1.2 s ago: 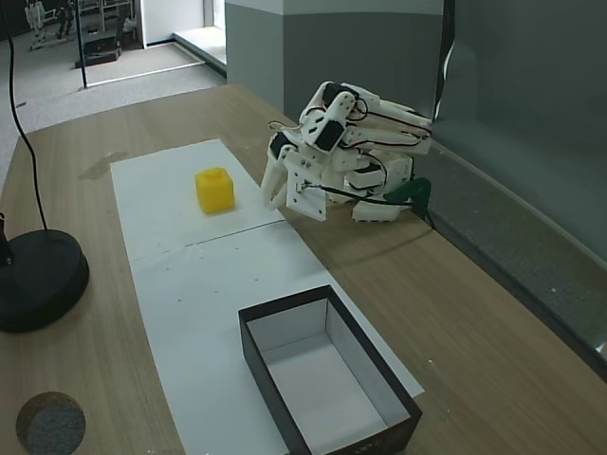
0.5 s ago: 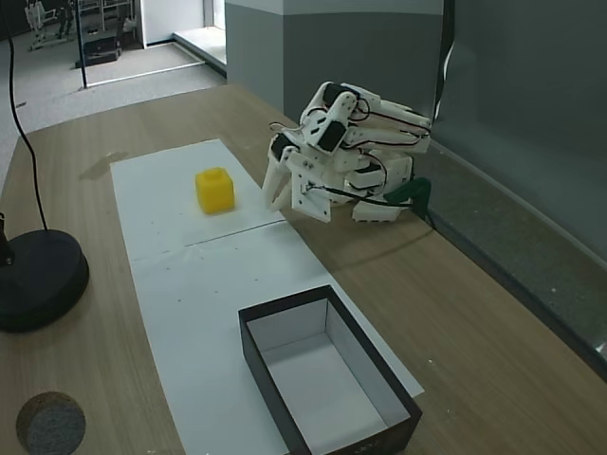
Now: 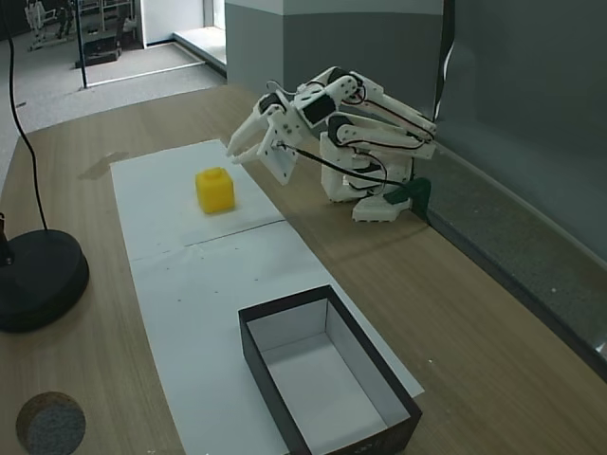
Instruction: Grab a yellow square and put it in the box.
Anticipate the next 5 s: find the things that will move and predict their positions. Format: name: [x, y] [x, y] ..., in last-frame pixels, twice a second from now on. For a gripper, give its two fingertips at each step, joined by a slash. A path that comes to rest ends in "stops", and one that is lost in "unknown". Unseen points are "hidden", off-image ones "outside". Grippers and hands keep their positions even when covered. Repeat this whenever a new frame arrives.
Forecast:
yellow block: [214, 191] [214, 191] [214, 191] [214, 191] [210, 193] [253, 202] [317, 236] [348, 281] [358, 337] [355, 402] [354, 419]
gripper: [233, 159]/[231, 157] [233, 146]/[213, 127] [238, 172]/[204, 166] [229, 193]/[206, 193] [202, 193]/[184, 193] [281, 209]/[268, 209] [319, 258]/[313, 258] [370, 295]/[367, 300] [350, 299]/[342, 307] [328, 270]/[325, 273] [232, 86]/[229, 84]

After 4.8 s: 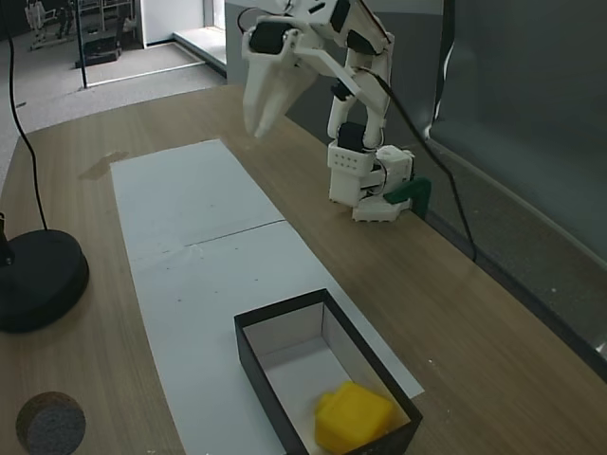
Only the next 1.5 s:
gripper: [261, 140]/[259, 139] [248, 86]/[247, 86] [225, 144]/[225, 144] [249, 202]/[249, 202]

